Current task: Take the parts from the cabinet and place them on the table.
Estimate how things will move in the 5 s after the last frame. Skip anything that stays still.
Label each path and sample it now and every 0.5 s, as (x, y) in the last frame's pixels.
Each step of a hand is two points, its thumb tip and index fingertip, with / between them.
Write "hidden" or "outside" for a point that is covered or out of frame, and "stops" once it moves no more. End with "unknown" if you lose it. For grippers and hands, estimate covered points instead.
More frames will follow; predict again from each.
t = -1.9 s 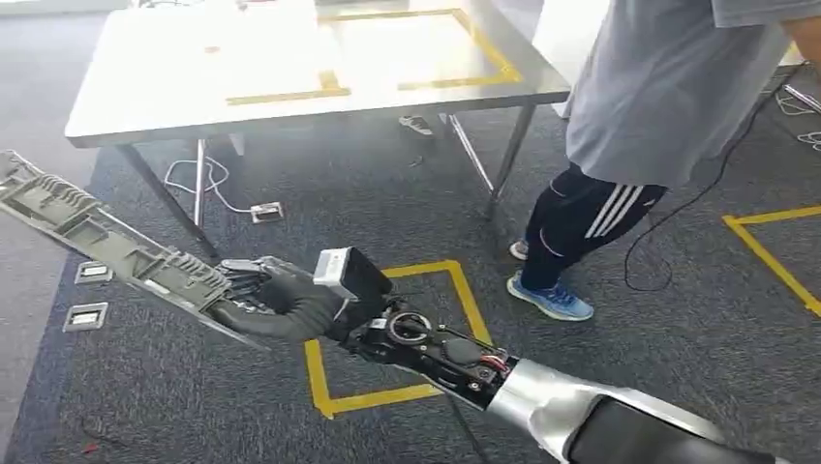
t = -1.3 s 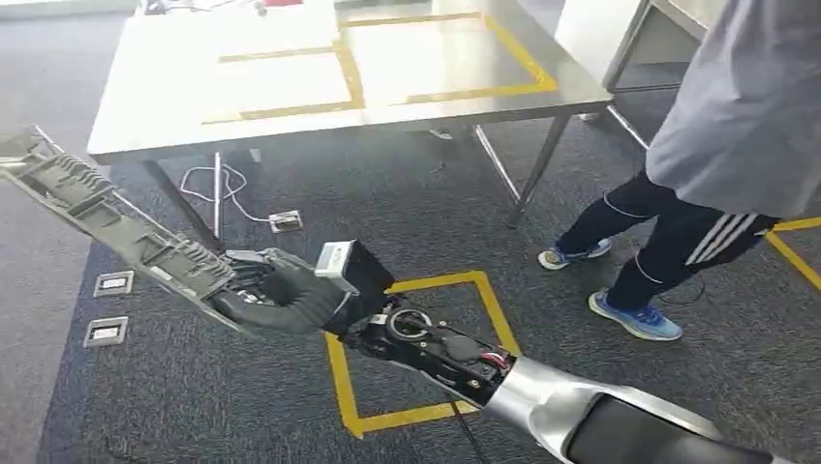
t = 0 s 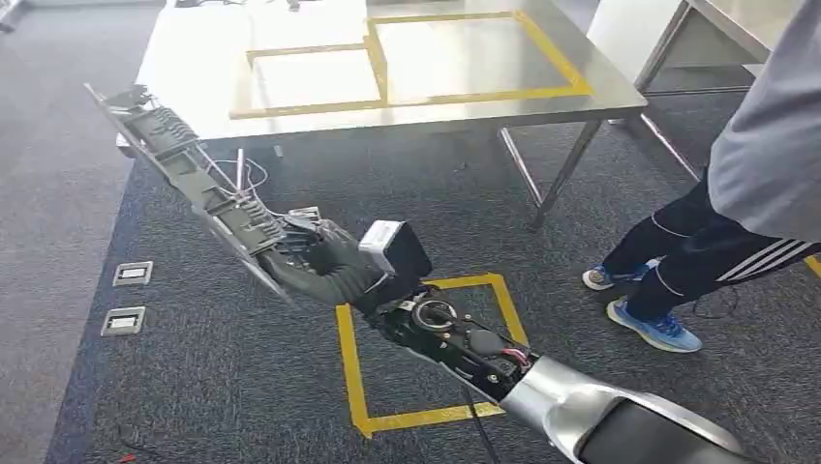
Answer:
gray plastic hubcap: (190, 192) (205, 183) (212, 193) (204, 195) (212, 197) (225, 194) (241, 187) (257, 181) (258, 177) (255, 173) (266, 164)
right five-fingered robot hand: (262, 258)/(275, 217) (277, 251)/(293, 213) (276, 253)/(291, 216) (267, 254)/(282, 218) (270, 257)/(286, 219) (281, 255)/(296, 217) (297, 250)/(311, 213) (312, 245)/(325, 210) (314, 245)/(326, 208) (312, 247)/(322, 206) (315, 240)/(328, 200)

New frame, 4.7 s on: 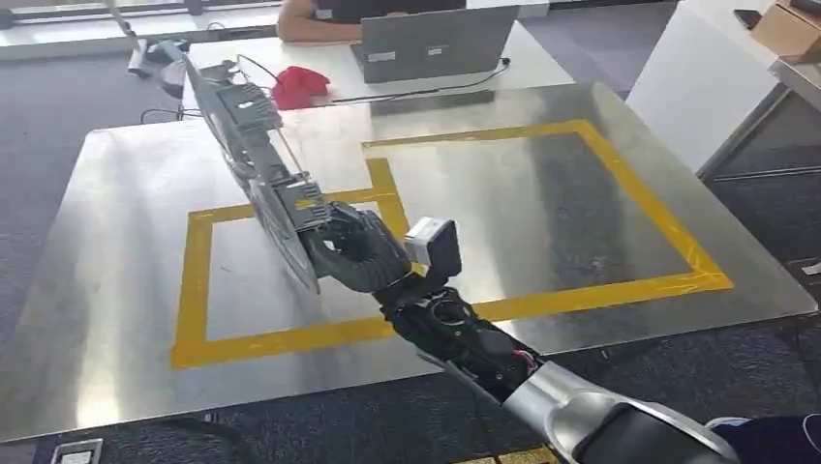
gray plastic hubcap: (254, 172) (273, 159) (292, 145) (312, 132) (366, 110) (421, 88) (451, 80) (475, 120) (521, 164) (544, 183) (549, 193)
right five-fingered robot hand: (312, 247)/(321, 205) (318, 236)/(332, 196) (324, 224)/(344, 187) (330, 213)/(355, 178) (359, 194)/(381, 160) (388, 175)/(408, 143) (404, 162)/(413, 134) (427, 181)/(427, 156) (468, 207)/(468, 181) (487, 220)/(489, 193) (493, 225)/(495, 198)

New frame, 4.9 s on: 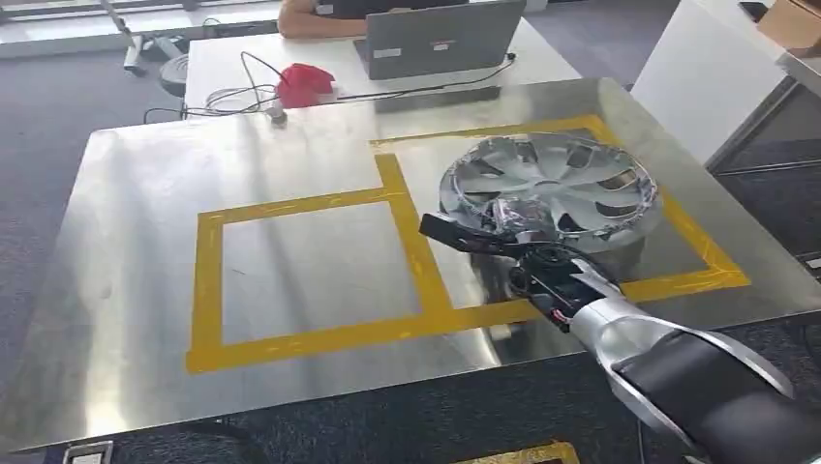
gray plastic hubcap: (550, 192) (546, 197) (543, 200) (543, 200) (543, 200) (543, 200) (543, 200) (543, 200) (526, 195) (512, 187) (508, 175)
right five-fingered robot hand: (493, 226)/(495, 199) (493, 224)/(495, 193) (493, 219)/(494, 179) (498, 188)/(486, 133) (518, 143)/(455, 101) (490, 192)/(396, 141) (477, 213)/(378, 155) (464, 234)/(360, 170) (461, 243)/(357, 178) (462, 245)/(357, 182) (459, 247)/(354, 185)

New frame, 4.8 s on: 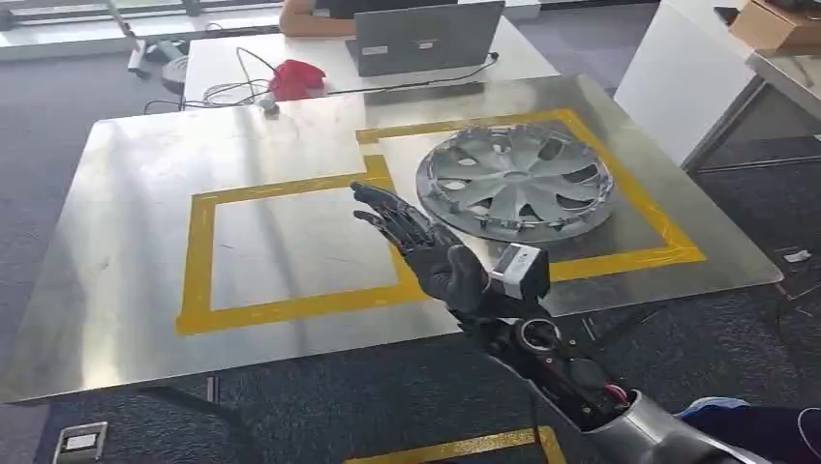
gray plastic hubcap: (516, 182) (502, 165) (505, 152) (500, 138) (502, 125) (495, 107) (484, 95) (464, 92) (445, 90) (433, 90) (426, 92)

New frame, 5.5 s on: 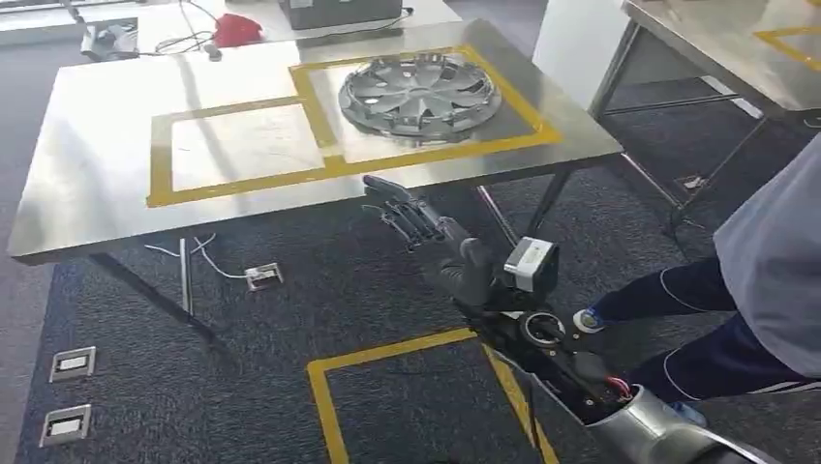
gray plastic hubcap: (419, 95) (355, 97) (311, 102) (249, 111) (199, 121) (148, 132) (102, 145) (58, 159) (14, 174) (0, 205) hidden
right five-fingered robot hand: (471, 241)/(364, 178) (469, 241)/(359, 179) (470, 241)/(358, 178) (469, 240)/(359, 177) (472, 242)/(364, 177) (476, 244)/(370, 177) (485, 244)/(381, 176) (497, 243)/(396, 174) (509, 242)/(411, 172) (552, 236)/(455, 159) (577, 237)/(481, 155)

